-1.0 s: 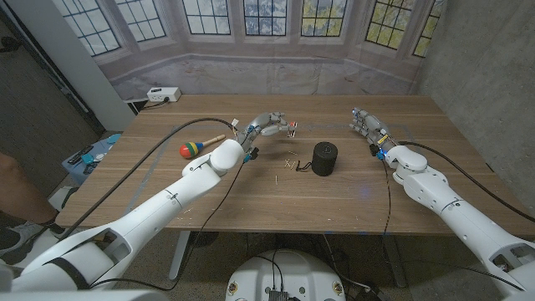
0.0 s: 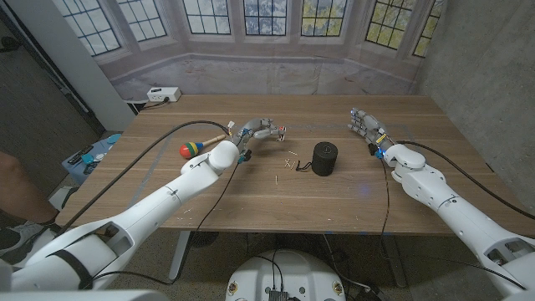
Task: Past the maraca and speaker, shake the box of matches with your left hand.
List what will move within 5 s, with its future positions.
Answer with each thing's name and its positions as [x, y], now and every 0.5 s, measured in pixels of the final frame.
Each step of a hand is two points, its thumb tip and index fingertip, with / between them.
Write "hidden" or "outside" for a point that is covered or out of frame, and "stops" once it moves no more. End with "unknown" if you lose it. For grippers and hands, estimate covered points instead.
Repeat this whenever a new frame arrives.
small red and white matchbox: [282, 134] [289, 130] [298, 125] [305, 121] [312, 116] [313, 116] [311, 119] [302, 123] [293, 126] [285, 129] [279, 131]
left robot hand: [282, 132]/[277, 128] [289, 129]/[283, 124] [298, 124]/[293, 119] [306, 119]/[300, 114] [313, 115]/[307, 109] [314, 115]/[308, 109] [311, 118]/[306, 112] [302, 122]/[297, 117] [293, 125]/[288, 120] [285, 127]/[280, 123] [279, 128]/[275, 125]
right robot hand: [349, 126]/[352, 112] [348, 126]/[351, 111] [347, 125]/[350, 111] [348, 125]/[351, 112] [349, 125]/[352, 112] [349, 126]/[352, 112] [349, 126]/[352, 113] [346, 127]/[350, 114] [344, 128]/[347, 114] [339, 128]/[343, 114] [336, 127]/[339, 113]

